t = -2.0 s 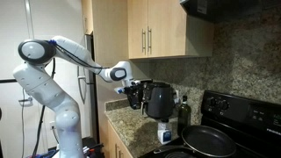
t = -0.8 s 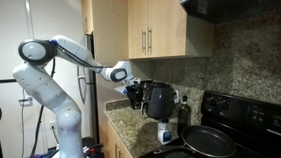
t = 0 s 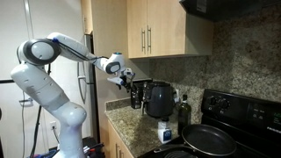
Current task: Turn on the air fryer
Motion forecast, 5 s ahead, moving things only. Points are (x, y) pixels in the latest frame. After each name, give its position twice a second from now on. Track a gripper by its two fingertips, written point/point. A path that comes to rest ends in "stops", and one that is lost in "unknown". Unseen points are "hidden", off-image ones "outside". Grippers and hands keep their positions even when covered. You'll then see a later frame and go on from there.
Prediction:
gripper: (128, 93)/(121, 90) (124, 82)/(117, 81) (132, 93)/(125, 90) (138, 94)/(131, 92) (142, 96)/(136, 93) stops

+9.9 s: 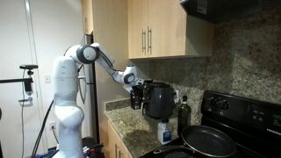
gripper: (141, 100)/(136, 96) (141, 100)/(136, 96) (142, 100)/(137, 97) (146, 100)/(142, 96) (145, 99)/(141, 95) (142, 98)/(138, 93) (143, 98)/(139, 93) (142, 92)/(138, 88) (142, 102)/(139, 96) (143, 98)/(140, 93) (143, 95)/(140, 90)

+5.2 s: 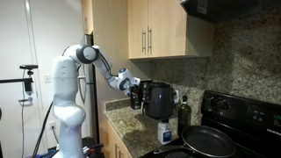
gripper: (141, 95)/(138, 89) (144, 97)/(141, 91) (144, 97)/(141, 92) (143, 97)/(140, 91) (144, 96)/(142, 90) (145, 99)/(143, 93) (145, 96)/(143, 89) (140, 93)/(138, 87) (146, 99)/(144, 92) (144, 96)/(142, 89) (144, 96)/(142, 89)

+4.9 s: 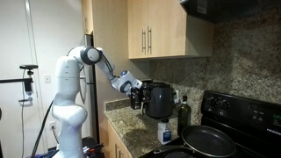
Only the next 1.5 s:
gripper: (144, 96)/(142, 89) (145, 95)/(143, 89) (145, 95)/(143, 89) (135, 92)/(133, 86)

